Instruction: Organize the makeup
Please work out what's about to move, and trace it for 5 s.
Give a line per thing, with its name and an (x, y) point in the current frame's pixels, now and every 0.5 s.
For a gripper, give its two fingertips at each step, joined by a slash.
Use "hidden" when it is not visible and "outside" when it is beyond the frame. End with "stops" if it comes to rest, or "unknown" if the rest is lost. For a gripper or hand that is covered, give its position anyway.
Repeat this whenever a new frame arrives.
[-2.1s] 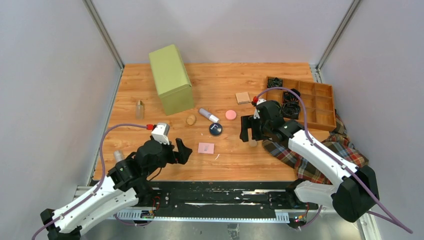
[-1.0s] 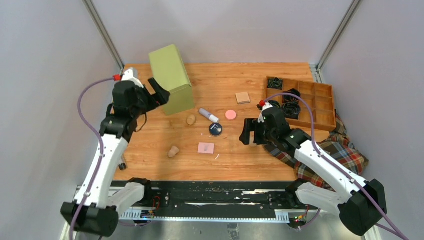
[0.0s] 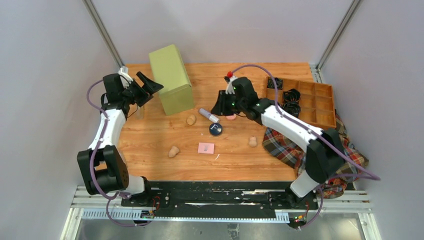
robot's left gripper: (153, 96)/(162, 86) (157, 98)/(166, 90) (185, 95)/(196, 89) (151, 60)/(163, 51) (145, 59)/(155, 50) (145, 56)/(154, 48) (152, 50)/(158, 43) (152, 58)/(158, 52) (144, 69)/(153, 63) (139, 83)/(149, 76) (144, 90)/(156, 83)
robot's right gripper: (211, 112)/(215, 112) (190, 98)/(192, 98) (191, 88)/(194, 88) (205, 83)/(209, 84) (202, 82)/(206, 83) (201, 84)/(204, 85) (200, 84)/(204, 85) (198, 83)/(202, 84) (197, 87)/(202, 88) (195, 76)/(201, 78) (205, 80)/(209, 81)

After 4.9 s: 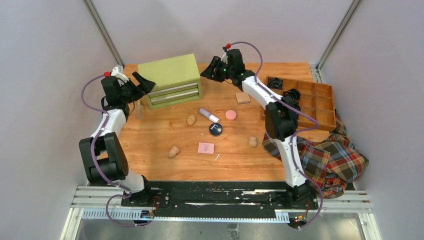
robot's left gripper: (143, 90)/(155, 83) (137, 78)/(152, 73) (135, 93)/(151, 87) (141, 100)/(159, 96) (140, 104)/(160, 100) (131, 117)/(152, 111) stops
robot's right gripper: (201, 75)/(206, 78) (206, 87)/(208, 88) (189, 83)/(190, 84) (198, 89)/(201, 89) (191, 96)/(197, 99) (188, 93)/(191, 96) (182, 84)/(185, 88) (182, 85)/(184, 89) (181, 84)/(184, 88) (180, 83)/(182, 87) (180, 81)/(180, 84)

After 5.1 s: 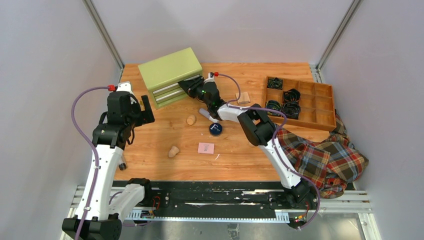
robot's left gripper: (130, 118)/(151, 113) (129, 118)/(151, 113) (136, 116)/(157, 113) (152, 90)/(172, 96) (154, 77)/(172, 84) (156, 79)/(173, 87) (142, 71)/(162, 73) (126, 77)/(144, 70) (134, 86)/(152, 79) (137, 90)/(154, 84) (142, 95)/(158, 89)
robot's right gripper: (180, 82)/(180, 83) (183, 84)/(183, 85) (185, 88)/(186, 89) (184, 87)/(185, 88) (180, 87)/(181, 88) (187, 93)/(189, 97) (205, 76)/(207, 79) (199, 56)/(201, 59) (197, 63)/(200, 66) (195, 65)/(197, 68) (208, 68)/(211, 72)

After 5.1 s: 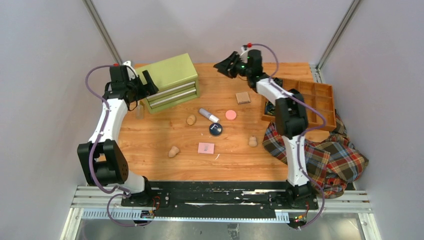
robot's left gripper: (143, 96)/(158, 89) (147, 97)/(163, 91) (144, 84)/(163, 80) (146, 83)/(165, 79) (149, 81)/(167, 78) stops
robot's right gripper: (214, 66)/(217, 70) (203, 89)/(206, 93) (185, 96)/(188, 98) (178, 88)/(182, 92) (179, 89)/(183, 94) (178, 88)/(181, 92) (177, 86)/(179, 90) (177, 84)/(178, 85) (181, 89)/(182, 90) (187, 96)/(187, 97) (189, 99)/(192, 104)

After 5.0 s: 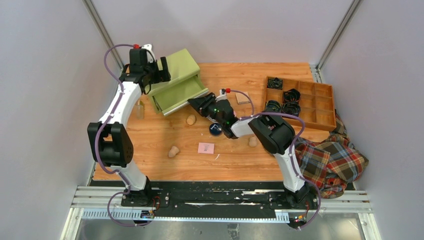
clear bottle with gold cap: (140, 109) (140, 109) (140, 109) (140, 109) hidden hidden hidden hidden hidden hidden (179, 101)
robot's left gripper: (152, 79)/(170, 76) (137, 88)/(157, 85) (123, 129)/(141, 120) (125, 121)/(139, 114) (132, 118)/(144, 111) (135, 113)/(141, 109) (129, 113)/(135, 110) (148, 85)/(157, 86) (168, 88)/(174, 92) (167, 84)/(182, 93) (148, 92)/(168, 94)
robot's right gripper: (189, 99)/(191, 103) (197, 100)/(203, 107) (212, 104)/(223, 107) (222, 105)/(233, 108) (218, 103)/(230, 107) (216, 103)/(226, 106) (215, 102)/(225, 105) (226, 107)/(236, 107) (243, 117)/(257, 115) (245, 123)/(259, 122) (247, 123)/(261, 122)

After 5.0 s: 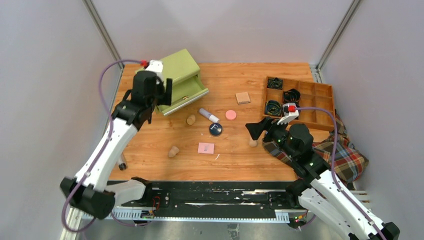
white bottle with black cap: (120, 160) (120, 160) (120, 160) hidden hidden hidden hidden hidden hidden (170, 101) (170, 101)
robot's left gripper: (149, 91)/(168, 93) (121, 148)/(139, 138) (115, 162)/(127, 146) (120, 164)/(128, 152) (136, 147)/(142, 141) (139, 103)/(147, 102) (167, 93)/(174, 97) (167, 91)/(173, 95) (162, 85)/(177, 94) (201, 105)/(219, 107) (212, 118)/(227, 112)
robot's right gripper: (247, 123)/(261, 122) (246, 126)/(260, 124) (248, 128)/(261, 125) (246, 128)/(259, 126) (245, 128)/(258, 127) (247, 131)/(261, 130) (254, 133)/(268, 132) (262, 134)/(277, 134) (265, 136)/(280, 136) (265, 135)/(281, 136) (271, 137)/(287, 138)

